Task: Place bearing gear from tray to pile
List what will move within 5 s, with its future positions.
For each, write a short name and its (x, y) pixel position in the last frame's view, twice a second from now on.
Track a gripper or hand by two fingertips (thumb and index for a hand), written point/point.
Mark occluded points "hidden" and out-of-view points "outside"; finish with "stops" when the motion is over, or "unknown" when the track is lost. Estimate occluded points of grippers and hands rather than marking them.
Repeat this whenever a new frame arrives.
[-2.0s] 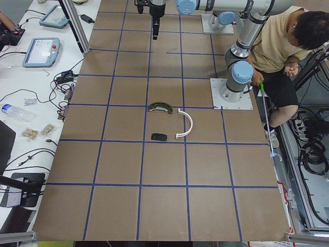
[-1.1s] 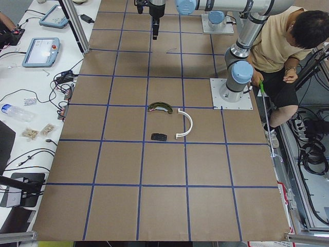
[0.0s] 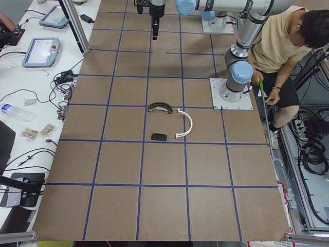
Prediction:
robot's left gripper: (155, 40)/(155, 30) (155, 40)/(155, 30) (155, 40)/(155, 29) (155, 40)/(155, 29) (155, 40)/(155, 29) (155, 40)/(155, 29) (155, 39)/(155, 29) (155, 39)/(155, 29) (152, 39)/(153, 29) (153, 45)/(153, 35) (153, 48)/(153, 37)
robot's right gripper: outside outside outside outside outside outside outside (153, 12)/(153, 10) (157, 37)/(157, 35) (161, 56)/(161, 54) (150, 46)/(151, 39)

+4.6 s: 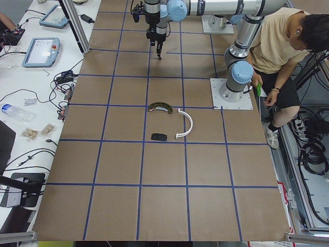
small black bearing gear: (160, 58) (160, 58) (160, 58) (160, 58) (160, 58) (160, 58) (160, 58) (158, 67) (155, 78) (154, 94) (156, 114)
hand on the left: (261, 84)/(257, 86) (261, 84)/(257, 86) (261, 84)/(257, 86) (261, 84)/(257, 86) (262, 84)/(257, 86) (261, 84)/(256, 87) (260, 85)/(255, 87) (258, 82)/(254, 84) (257, 77)/(254, 81) outside outside
hand on the right: (265, 102)/(266, 105) (266, 102)/(266, 106) (267, 103)/(266, 108) (266, 103)/(265, 108) (266, 102)/(265, 106) (265, 100)/(265, 103) (264, 101)/(265, 103) (263, 101)/(264, 104) (263, 101)/(262, 104) (264, 98)/(263, 102) (266, 93)/(266, 97)
robot's left gripper: (153, 46)/(153, 36) (151, 49)/(152, 39) (153, 58)/(152, 48) (159, 55)/(157, 47) (160, 59)/(160, 51) (160, 63)/(160, 55) (160, 61)/(160, 58) (157, 62)/(157, 60) (153, 76)/(153, 74) (155, 99)/(156, 96) (156, 116)/(157, 113)
robot's right gripper: (160, 57)/(160, 54) (148, 38)/(148, 31) (143, 11)/(143, 4) outside outside outside outside outside outside outside outside

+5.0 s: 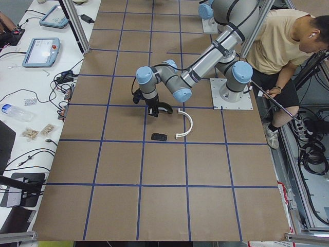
hand on the right: (266, 93)/(266, 97) (264, 86)/(262, 92) (263, 84)/(261, 90) (263, 84)/(261, 91) (263, 88)/(262, 94) (264, 93)/(264, 98) (265, 98)/(265, 102) (272, 89)/(272, 92) (281, 75)/(280, 78) (290, 61)/(288, 63) (290, 60)/(288, 63)
robot's left gripper: (156, 117)/(157, 114) (156, 120)/(158, 112) (153, 117)/(157, 106) (152, 99)/(154, 87) (153, 66)/(155, 56) (155, 47)/(159, 37) (156, 46)/(159, 37) (155, 47)/(158, 38) (155, 49)/(156, 39) (161, 53)/(161, 45) (163, 58)/(163, 50)
robot's right gripper: outside outside outside (144, 6)/(143, 4) (151, 24)/(151, 22) (157, 41)/(157, 39) (160, 53)/(160, 52) (153, 44)/(154, 38) (148, 12)/(148, 5) outside outside

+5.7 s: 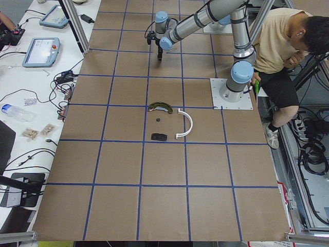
small black bearing gear: (159, 56) (159, 56) (156, 56) (152, 58) (150, 69) (152, 92) (154, 106) (156, 113) (158, 115) stops
hand on the right: (290, 60)/(287, 63) (291, 61)/(288, 64) (290, 59)/(287, 62) (289, 57)/(285, 61) (289, 59)/(286, 63) (291, 52)/(287, 55) (288, 58)/(284, 59) (288, 61)/(284, 63) (287, 62)/(283, 66) (287, 61)/(283, 64) (289, 57)/(285, 59)
robot's left gripper: (160, 61)/(160, 53) (159, 60)/(160, 56) (157, 58)/(157, 55) (152, 59)/(152, 56) (151, 71)/(152, 68) (155, 93)/(156, 89) (156, 108)/(157, 104) (157, 115)/(158, 111) (157, 118)/(159, 110) (156, 110)/(158, 98) (157, 69)/(157, 58)

